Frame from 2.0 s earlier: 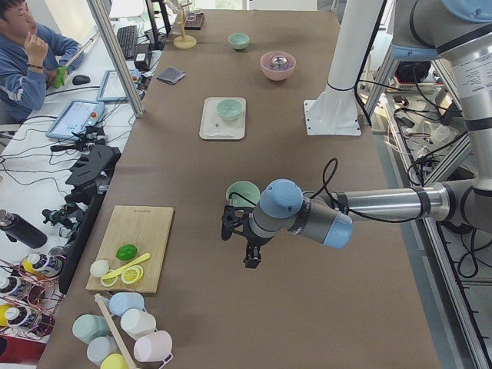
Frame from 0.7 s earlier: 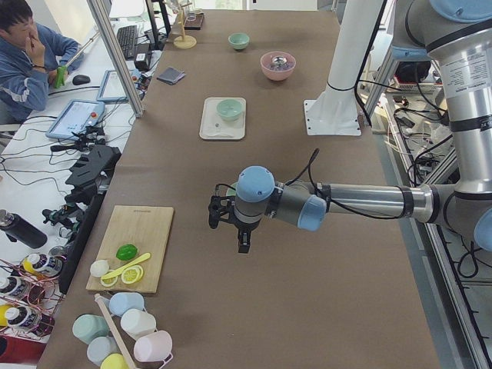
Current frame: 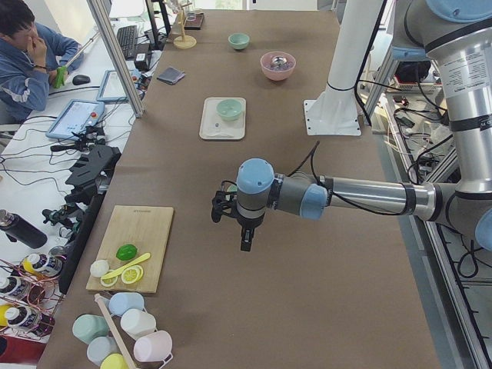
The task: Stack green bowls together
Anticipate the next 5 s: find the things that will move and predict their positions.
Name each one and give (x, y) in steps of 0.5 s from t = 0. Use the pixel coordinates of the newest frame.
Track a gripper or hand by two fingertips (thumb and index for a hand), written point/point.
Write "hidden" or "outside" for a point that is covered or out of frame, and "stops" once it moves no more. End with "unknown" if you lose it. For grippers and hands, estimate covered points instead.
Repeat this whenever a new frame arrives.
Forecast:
green bowl: (239, 42) (239, 42) (239, 42) (239, 42) (239, 42) (237, 42) (234, 45) (228, 64) (226, 81) (229, 97) (230, 105)
hand on the left: (29, 38)/(32, 31) (34, 39)/(36, 32) (37, 40)/(38, 33) stops
robot's left gripper: (246, 247)/(249, 223) (251, 248)/(253, 223) (246, 247)/(249, 222) (245, 246)/(248, 221) (245, 246)/(248, 221) (245, 246)/(248, 220) (245, 244)/(248, 218) (246, 242)/(249, 216) (246, 242)/(249, 217) (246, 241)/(249, 215) (247, 223)/(249, 201)
robot's right gripper: (255, 7)/(254, 1) (254, 9)/(253, 3) (247, 20)/(246, 14) (240, 34)/(240, 29) (238, 39)/(238, 34) (238, 41)/(238, 38) (235, 40)/(235, 40) (230, 57)/(230, 57) (235, 83)/(235, 83) (235, 91)/(236, 91) (230, 95)/(234, 93)

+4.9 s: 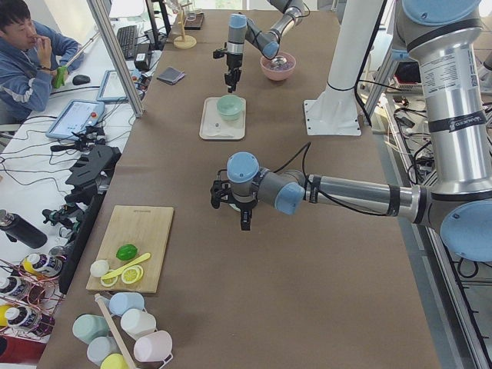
green bowl: (243, 197) (242, 197) (242, 186) (242, 154) (242, 122) (240, 97) (233, 96) (230, 98) (230, 100) (229, 103) (229, 105)
hand on the left: (37, 40)/(35, 35) (48, 42)/(50, 37) (55, 43)/(59, 39) (52, 43)/(57, 39) (50, 42)/(55, 40) (47, 42)/(52, 39) (41, 40)/(47, 37) (40, 40)/(47, 36) (44, 42)/(49, 38) (47, 43)/(51, 40) (57, 49)/(61, 49)
robot's left gripper: (247, 227)/(249, 203) (244, 219)/(246, 198) (244, 209)/(245, 201) (237, 176)/(237, 176) (246, 125)/(246, 124) (249, 107)/(249, 107) (242, 105)/(242, 104) (232, 106)/(232, 106) (224, 115)/(223, 102) (228, 152)/(228, 133) (233, 228)/(242, 207)
robot's right gripper: (232, 95)/(234, 94) (223, 82)/(231, 79) (223, 69)/(232, 67) (226, 50)/(234, 48) (234, 37)/(240, 35) (241, 33)/(246, 30) (246, 31)/(250, 28) (247, 31)/(251, 27) (246, 31)/(250, 27) (248, 29)/(251, 25) (253, 25)/(254, 21)

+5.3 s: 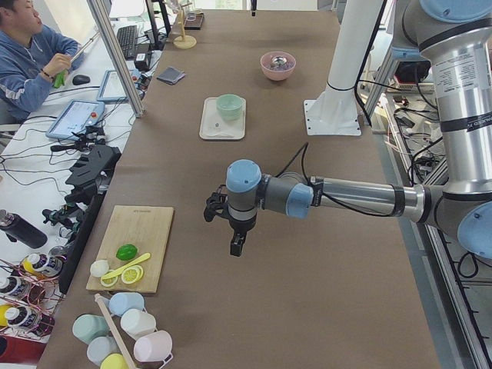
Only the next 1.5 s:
hand on the left: (68, 55)/(71, 58) (73, 79)/(77, 80) (74, 82)/(78, 84) (74, 83)/(78, 85)
robot's left gripper: (238, 252)/(246, 229) (237, 261)/(243, 236) (231, 254)/(236, 229) (227, 251)/(232, 226)
robot's right gripper: (254, 20)/(253, 15) (249, 15)/(248, 10) stops

